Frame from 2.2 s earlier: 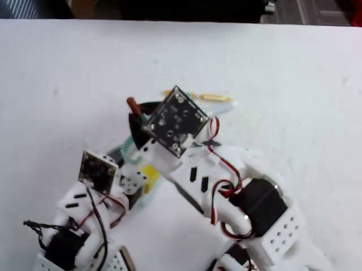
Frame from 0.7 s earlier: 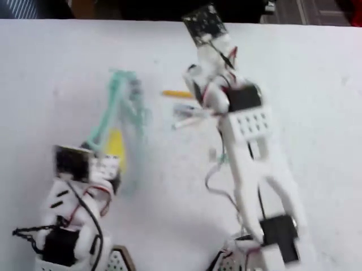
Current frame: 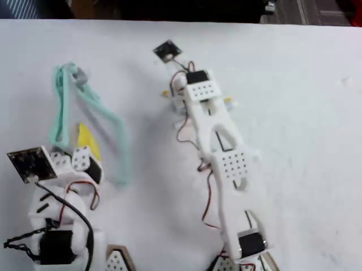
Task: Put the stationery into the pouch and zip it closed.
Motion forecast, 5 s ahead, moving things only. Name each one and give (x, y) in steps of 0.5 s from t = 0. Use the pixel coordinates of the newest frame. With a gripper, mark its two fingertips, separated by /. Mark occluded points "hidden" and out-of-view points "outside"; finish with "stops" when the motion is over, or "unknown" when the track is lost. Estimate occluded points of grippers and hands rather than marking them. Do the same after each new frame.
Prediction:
teal mesh zipper pouch: (92, 125) (92, 125) (92, 125) (123, 132) (144, 143) (154, 149) (162, 156) (166, 157) (172, 158) (171, 158) (167, 159)
green pen with red end: (101, 131) (101, 131) (102, 131) (130, 134) (152, 145) (161, 150) (168, 156) (168, 156) hidden hidden hidden
yellow pen: (197, 96) (194, 98) (195, 111) (204, 96) (221, 71) (229, 70) (226, 74) (215, 96) (191, 117) (165, 109) (143, 120)
pink and blue pen: (205, 115) (205, 120) (212, 129) (211, 134) (209, 133) (209, 133) (209, 133) (209, 133) hidden (209, 133) (209, 133)
eraser in pale blue sleeve: (188, 111) (188, 111) (193, 119) (197, 120) (199, 120) (199, 120) (199, 120) (199, 120) hidden hidden hidden
left gripper: (80, 122)/(74, 125) (80, 122)/(74, 125) (82, 121)/(76, 124) (119, 129)/(113, 129) (142, 138)/(137, 136) (151, 145)/(145, 142) (162, 152)/(156, 148) (169, 157)/(162, 151) (180, 165)/(172, 154) (178, 165)/(170, 155) (173, 166)/(165, 156)
right gripper: (181, 106)/(196, 90) (181, 107)/(193, 92) (186, 114)/(191, 104) (195, 96)/(201, 88) (211, 65)/(219, 60) (217, 62)/(226, 56) (215, 66)/(225, 61) (201, 90)/(213, 82) (175, 110)/(188, 100) (149, 103)/(163, 93) (126, 112)/(137, 103)

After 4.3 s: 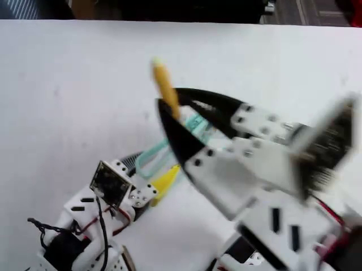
teal mesh zipper pouch: (172, 158) (168, 159) (165, 159) (159, 155) (152, 150) (144, 144) (135, 138) (125, 132) stops
green pen with red end: hidden hidden hidden hidden (160, 148) (155, 145) (146, 140) (136, 134) stops
yellow pen: (174, 105) (152, 116) (130, 127) (136, 136) (149, 144) (148, 145) (139, 141) (129, 136) stops
left gripper: (180, 165)/(172, 154) (175, 166)/(167, 155) (170, 167)/(163, 157) (161, 159)/(154, 151) (151, 148)/(145, 144) (141, 140)/(135, 138) (132, 134)/(126, 133) (122, 128)/(117, 128) stops
right gripper: (158, 99)/(173, 89) (135, 109)/(148, 99) (112, 118)/(122, 109) (144, 108)/(163, 97) (191, 93)/(220, 80) (210, 94)/(240, 81) (211, 108)/(236, 94) (212, 121)/(232, 107) (212, 125)/(230, 110) (209, 133)/(224, 118) (204, 140)/(215, 125)

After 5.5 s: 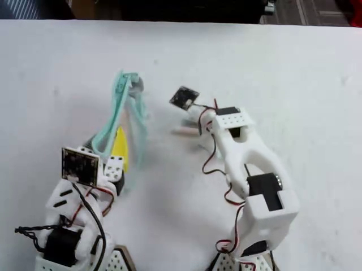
teal mesh zipper pouch: (123, 131) (123, 131) (130, 134) (138, 138) (157, 145) (159, 148) (161, 151) (162, 151) (152, 148) (127, 139) (122, 136)
green pen with red end: (135, 133) (135, 133) (141, 135) (144, 138) hidden hidden hidden hidden (160, 152) (140, 144) (134, 141)
yellow pen: (127, 135) (127, 135) (134, 137) (142, 142) (160, 151) hidden hidden hidden (154, 161) (137, 149) (131, 145)
pink and blue pen: (208, 134) (206, 137) (206, 137) (218, 117) (213, 80) (175, 95) (137, 111) (146, 140) (152, 164) (133, 158) (130, 156)
green and white glue stick: (236, 160) (236, 176) (236, 176) (236, 176) (236, 176) hidden hidden hidden (236, 176) stops
left gripper: (120, 126)/(115, 127) (120, 126)/(115, 127) (128, 128)/(122, 128) (138, 133)/(132, 132) (164, 150)/(158, 145) (166, 155)/(160, 148) (169, 160)/(162, 151) (170, 161)/(163, 152) (157, 152)/(150, 146) (124, 133)/(118, 133) (119, 130)/(113, 130)
right gripper: (201, 142)/(210, 126) (201, 140)/(207, 132) (201, 140)/(207, 132) (212, 119)/(219, 112) (207, 85)/(220, 79) (168, 100)/(181, 93) (129, 115)/(142, 107) (140, 119)/(162, 101) (182, 99)/(213, 80) (208, 91)/(235, 78) (199, 113)/(218, 97)

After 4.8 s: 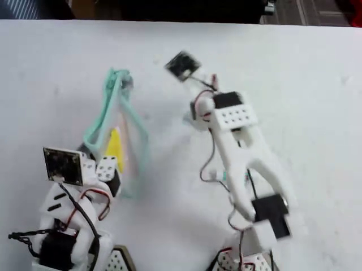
teal mesh zipper pouch: (118, 134) (128, 138) (137, 141) (147, 145) (160, 154) (167, 157) (171, 157) (171, 157) (171, 157) (169, 157) (166, 157)
green pen with red end: (131, 140) (140, 142) (150, 145) (159, 147) (174, 155) hidden hidden hidden hidden hidden hidden
yellow pen: (128, 144) (136, 146) (145, 148) (154, 150) (168, 159) hidden hidden hidden hidden hidden hidden
pink and blue pen: (127, 155) (134, 156) (142, 157) (149, 158) (163, 166) hidden hidden hidden hidden hidden hidden
eraser in pale blue sleeve: (199, 120) hidden hidden hidden (213, 98) (216, 104) (225, 113) (229, 112) (190, 104) (153, 106) (155, 118)
left gripper: (115, 129)/(109, 129) (125, 132)/(119, 132) (135, 136)/(129, 135) (145, 140)/(139, 138) (161, 148)/(155, 145) (175, 157)/(168, 150) (183, 161)/(176, 153) (183, 161)/(176, 152) (182, 162)/(176, 153) (180, 163)/(173, 154) (175, 165)/(169, 155)
right gripper: (196, 116)/(217, 98) (203, 110)/(220, 95) (210, 103)/(223, 92) (218, 97)/(226, 89) (211, 92)/(220, 84) (202, 96)/(217, 88) (207, 101)/(227, 93) (213, 99)/(236, 92) (174, 93)/(197, 86) (138, 97)/(158, 89) (140, 111)/(158, 103)

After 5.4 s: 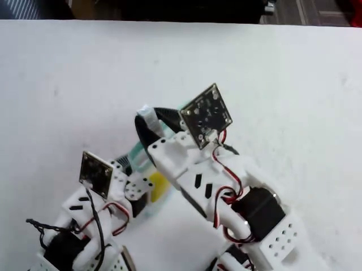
teal mesh zipper pouch: (164, 157) (166, 159) (167, 159) (159, 154) (145, 146) (131, 138) (126, 134) (127, 135) (148, 146) (161, 153) (162, 153)
green pen with red end: hidden hidden hidden hidden hidden (141, 141) (141, 141) (142, 142) (162, 150) (175, 154) (176, 155)
yellow pen: hidden hidden hidden hidden hidden (136, 144) (136, 144) (137, 145) (158, 152) (171, 157) (171, 157)
pink and blue pen: hidden hidden hidden hidden hidden (132, 151) (132, 151) (133, 152) (153, 158) (165, 163) (166, 163)
eraser in pale blue sleeve: (151, 122) (151, 130) hidden hidden hidden hidden hidden hidden hidden hidden hidden
left gripper: (173, 167)/(166, 156) (173, 167)/(166, 157) (174, 166)/(167, 156) (164, 158)/(157, 150) (146, 145)/(140, 141) (128, 133)/(122, 132) (121, 128)/(115, 129) (123, 129)/(117, 129) (147, 140)/(141, 138) (163, 147)/(157, 144) (163, 148)/(157, 145)
right gripper: (137, 116)/(153, 108) (137, 127)/(151, 116) (146, 136)/(165, 116) (166, 148)/(186, 122) (192, 163)/(207, 139) (217, 178)/(228, 156) (225, 185)/(233, 164) (224, 183)/(229, 167) (225, 178)/(231, 166) (225, 176)/(233, 165) (226, 161)/(235, 151)

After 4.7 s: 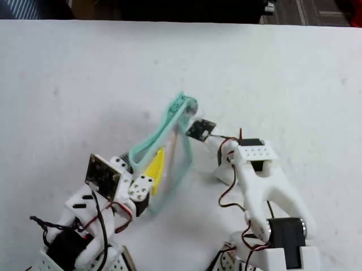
teal mesh zipper pouch: (162, 153) (162, 153) (162, 153) (167, 157) (167, 159) (164, 160) (164, 159) (165, 158) (164, 156) (161, 153) (159, 151)
yellow pen: (171, 157) (171, 157) (171, 157) hidden hidden hidden hidden hidden hidden hidden (168, 167)
pink and blue pen: (166, 163) (166, 163) (166, 163) hidden hidden hidden hidden hidden hidden hidden (162, 173)
green and white glue stick: hidden hidden (241, 125) (234, 116) (174, 123) (146, 129) (149, 130) (156, 129) (159, 134) (151, 153) (163, 148)
left gripper: (163, 148)/(157, 145) (163, 148)/(157, 145) (163, 148)/(157, 145) (180, 162)/(173, 153) (180, 171)/(173, 160) (176, 174)/(169, 163) (175, 172)/(168, 161) (175, 168)/(168, 158) (175, 164)/(168, 154) (173, 157)/(166, 150) (159, 149)/(153, 146)
right gripper: (225, 176)/(234, 165) (226, 151)/(236, 141) (227, 127)/(238, 117) (213, 106)/(230, 95) (147, 113)/(168, 97) (120, 121)/(137, 105) (125, 122)/(141, 107) (135, 121)/(151, 108) (148, 118)/(168, 107) (172, 109)/(209, 92) (179, 108)/(218, 82)

